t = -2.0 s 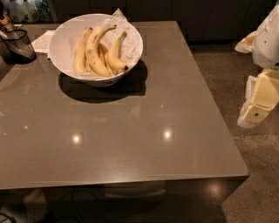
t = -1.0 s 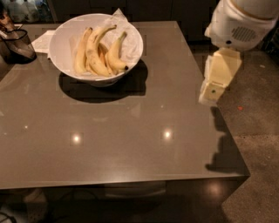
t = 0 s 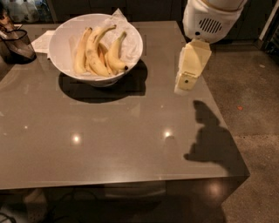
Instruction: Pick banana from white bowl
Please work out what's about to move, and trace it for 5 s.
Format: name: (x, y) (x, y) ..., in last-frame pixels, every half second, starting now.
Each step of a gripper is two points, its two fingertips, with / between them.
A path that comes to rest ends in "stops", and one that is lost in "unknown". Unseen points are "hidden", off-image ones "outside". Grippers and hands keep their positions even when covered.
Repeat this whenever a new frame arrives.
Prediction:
robot gripper: (180, 93)/(186, 29) (162, 83)/(171, 24) (151, 76)/(160, 21) (140, 72)/(152, 19) (127, 65)/(141, 17) (123, 63)/(139, 18) (112, 57)/(132, 19) (105, 53)/(129, 26) (102, 52)/(123, 32) (103, 57)/(123, 39) (105, 61)/(124, 44)

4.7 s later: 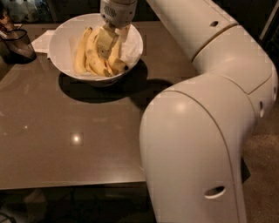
yellow banana with dark tip: (116, 53) (116, 53) (116, 53) (116, 53) (116, 53) (116, 53) (117, 53) (120, 53) (120, 53) (115, 44) (116, 40)
robot gripper: (104, 59)/(123, 41) (105, 62)/(124, 45) (107, 65)/(124, 50) (108, 68)/(124, 53) (108, 68)/(125, 55) (108, 68)/(125, 55) (109, 67)/(124, 56) (112, 66)/(123, 57) (113, 65)/(123, 57) (108, 57)/(119, 47) (110, 54)/(121, 43)

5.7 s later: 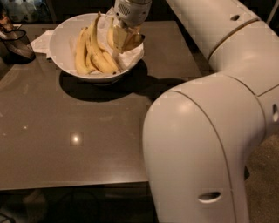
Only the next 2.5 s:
yellow banana with dark tip: (123, 38) (133, 28) (128, 30) (120, 32) (116, 32) (115, 31)
robot gripper: (117, 53)/(129, 41) (128, 41)/(139, 30) (123, 43)/(134, 30) (116, 45)/(127, 31) (113, 45)/(124, 31) (112, 44)/(123, 30)

